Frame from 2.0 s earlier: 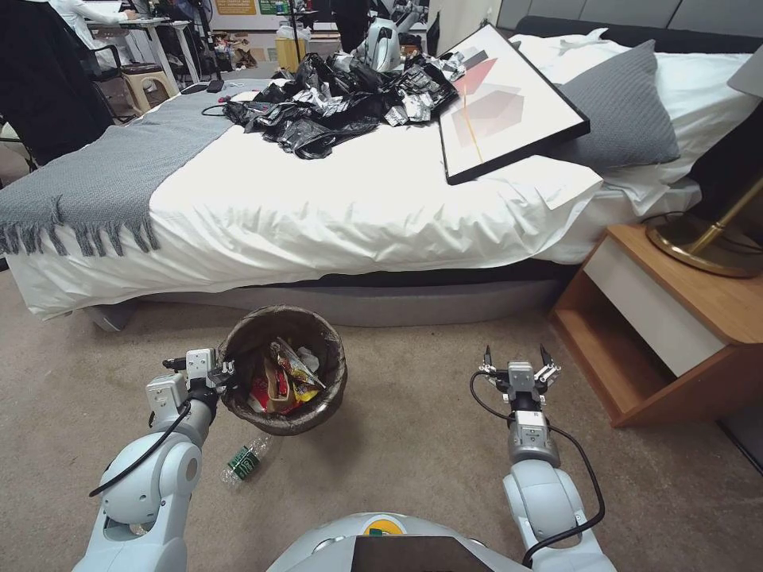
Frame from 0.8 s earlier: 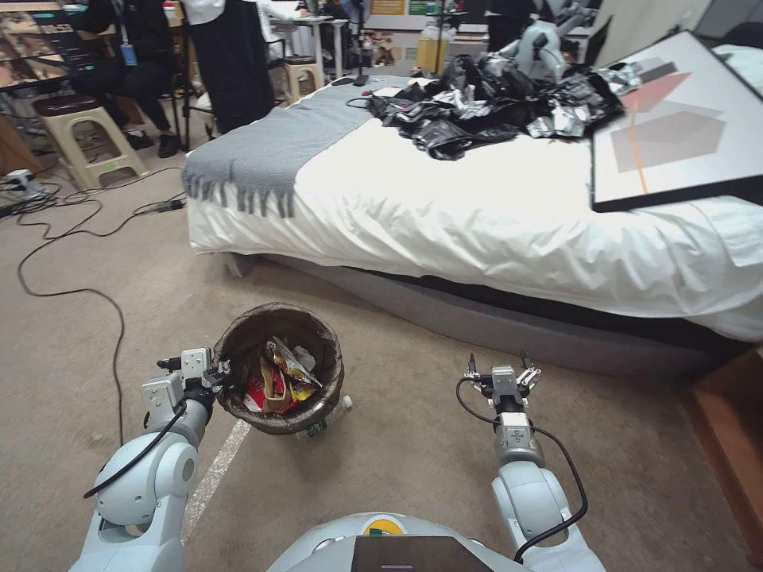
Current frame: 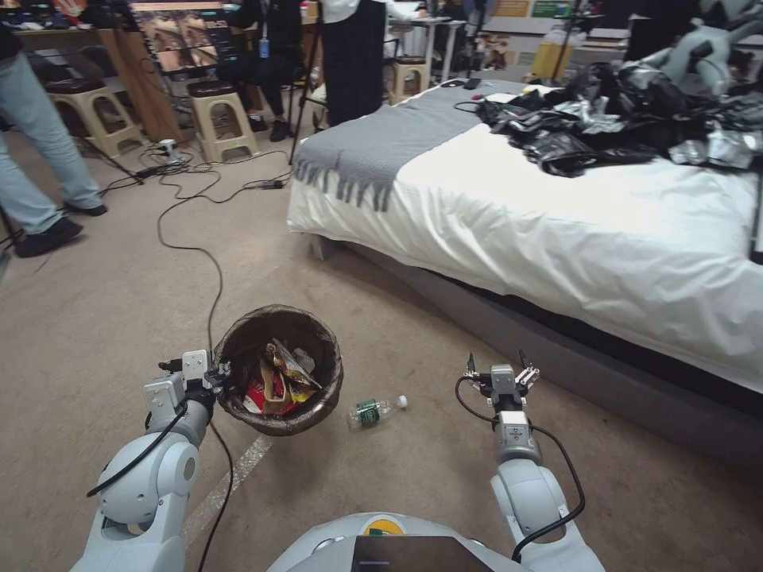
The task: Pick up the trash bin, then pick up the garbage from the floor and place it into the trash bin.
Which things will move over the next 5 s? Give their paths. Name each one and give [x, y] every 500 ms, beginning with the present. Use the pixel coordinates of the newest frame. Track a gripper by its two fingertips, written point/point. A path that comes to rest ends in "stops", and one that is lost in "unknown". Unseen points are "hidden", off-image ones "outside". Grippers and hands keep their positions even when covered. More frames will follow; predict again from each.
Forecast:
clear plastic bottle with green label: [377, 412] [405, 413] [405, 413] [405, 413] [405, 413] [405, 413] [405, 413] [405, 415] [404, 416] [410, 424] [412, 421]
robot's right gripper: [520, 350]/[472, 352] [518, 354]/[471, 355] [432, 378]/[396, 367] [395, 396]/[363, 377] [417, 407]/[390, 382] [426, 406]/[402, 378] [431, 423]/[408, 394] [428, 430]/[406, 401] [423, 437]/[399, 409] [418, 440]/[400, 420] [407, 432]/[397, 422]

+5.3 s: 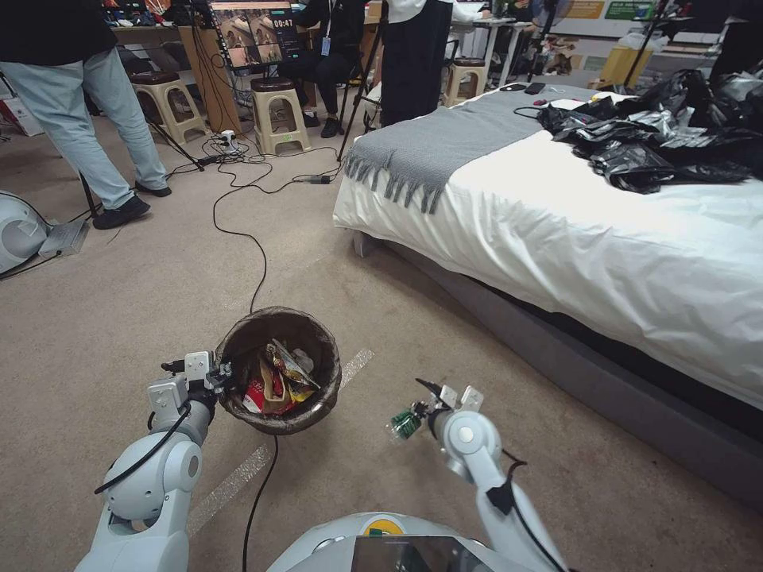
clear plastic bottle with green label: [414, 418] [457, 373] [430, 297] [336, 286] [278, 332] [274, 351] [274, 345] [259, 362] [253, 377] stops
robot's left gripper: [229, 352]/[229, 352] [229, 350]/[229, 350] [235, 350]/[235, 350] [238, 352]/[238, 352] [234, 349]/[235, 349] [231, 350]/[232, 350] [231, 349]/[232, 349] [231, 349]/[231, 349] [231, 345]/[231, 345] [227, 335]/[228, 335] [234, 338]/[234, 338]
robot's right gripper: [419, 417]/[408, 409] [467, 364]/[453, 360] [453, 276]/[437, 279] [323, 246]/[307, 259] [276, 324]/[262, 340] [270, 334]/[256, 348] [280, 320]/[258, 340] [297, 303]/[256, 335] [387, 230]/[343, 250] [593, 245]/[532, 250] [581, 318]/[524, 313]

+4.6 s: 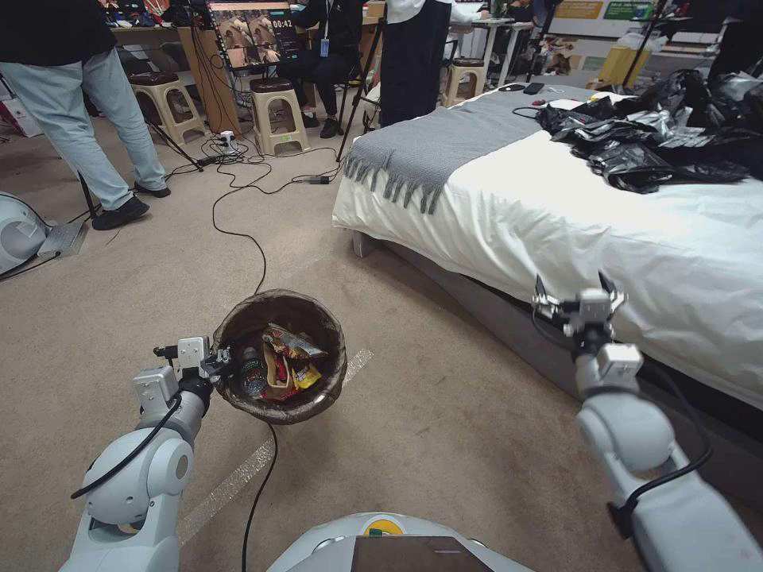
trash bin with brown liner: [280, 356] [281, 359] [282, 362] [281, 362] [279, 361] [280, 361] [289, 359] [306, 346] [310, 331] [317, 336] [322, 346]
clear plastic bottle with green label: [252, 372] [254, 375] [256, 378] [254, 380] [253, 380] [254, 380] [264, 377] [285, 364] [291, 352] [298, 355] [304, 363]
robot's left gripper: [228, 335]/[228, 335] [234, 339]/[234, 339] [233, 340]/[233, 340] [231, 342]/[232, 342] [229, 343]/[229, 343] [228, 343]/[229, 343] [231, 343]/[231, 343] [258, 329]/[259, 329] [267, 310]/[267, 310] [275, 312]/[275, 312] [286, 333]/[286, 333]
robot's right gripper: [604, 265]/[542, 268] [580, 317]/[523, 312] [575, 316]/[519, 312] [572, 318]/[517, 314] [560, 319]/[506, 316] [550, 319]/[498, 317] [548, 322]/[497, 319] [535, 322]/[485, 321] [526, 323]/[476, 324] [528, 330]/[478, 331] [531, 335]/[482, 335]

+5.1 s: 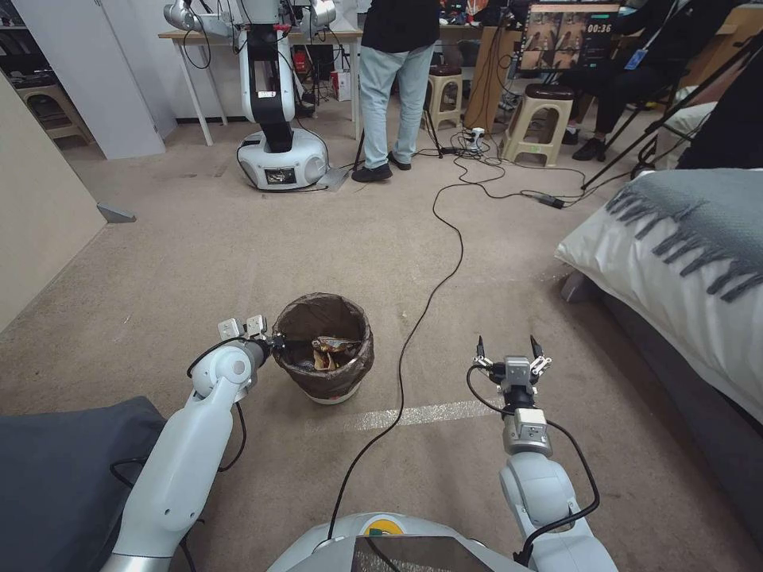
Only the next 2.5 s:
robot's left gripper: [287, 333]/[287, 333] [275, 314]/[286, 311] [211, 269]/[258, 268] [190, 350]/[245, 344] [179, 349]/[237, 342] [178, 349]/[237, 342]
robot's right gripper: [531, 336]/[482, 335] [532, 335]/[482, 334] [530, 329]/[480, 328] [555, 342]/[501, 335] stops

